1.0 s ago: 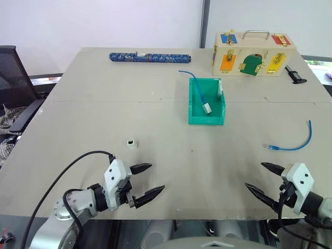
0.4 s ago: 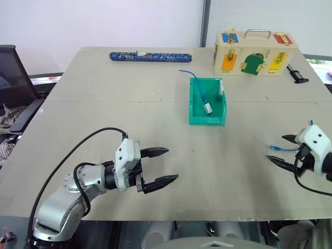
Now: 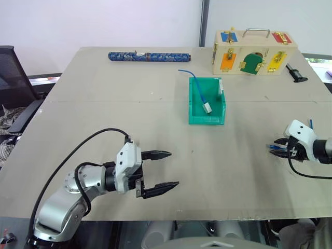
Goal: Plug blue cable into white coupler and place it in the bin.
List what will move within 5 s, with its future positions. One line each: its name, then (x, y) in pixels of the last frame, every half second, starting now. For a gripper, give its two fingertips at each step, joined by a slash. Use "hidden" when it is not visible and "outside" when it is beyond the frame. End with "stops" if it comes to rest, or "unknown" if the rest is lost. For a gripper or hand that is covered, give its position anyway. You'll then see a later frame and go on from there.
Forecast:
blue network cable: (299, 146) (249, 142) (227, 148) (231, 134) (234, 121) (241, 106) (241, 103) (239, 103) (237, 102) (231, 99) (219, 92)
white coupler: hidden hidden hidden hidden hidden hidden hidden hidden (127, 147) (136, 146) (160, 146)
left gripper: (172, 154)/(179, 183) (165, 149)/(176, 174) (172, 144)/(181, 168) (184, 136)/(189, 153) (196, 128)/(198, 137) (204, 119)/(205, 124) (198, 118)/(199, 123) (165, 130)/(168, 138) (131, 143)/(137, 153) (129, 145)/(135, 156) (157, 144)/(161, 153)
right gripper: (273, 142)/(269, 151) (218, 141)/(217, 146) (195, 143)/(195, 163) (207, 141)/(202, 155) (219, 139)/(209, 147) (218, 122)/(209, 124) (206, 113)/(203, 115) (204, 115)/(201, 118) (202, 118)/(199, 121) (200, 120)/(198, 123) (197, 122)/(195, 126)

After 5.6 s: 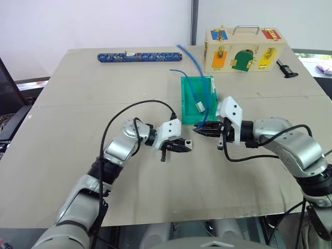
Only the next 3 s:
blue network cable: (205, 85) (185, 97) (177, 104) (172, 108) (168, 108) (163, 54) (183, 74)
white coupler: (188, 145) (190, 145) (191, 146) (191, 145) (191, 145) (199, 93) (209, 107)
left gripper: (190, 142)/(192, 150) (191, 143)/(193, 150) (191, 143)/(193, 150) (192, 143)/(194, 150) (192, 143)/(195, 149) (203, 95)/(204, 98) (211, 91)/(212, 95)
right gripper: (194, 125)/(192, 130) (188, 135)/(188, 139) (187, 138)/(187, 142) (192, 132)/(190, 141) (202, 114)/(197, 135) (239, 124)/(220, 136) (244, 127)/(224, 138)

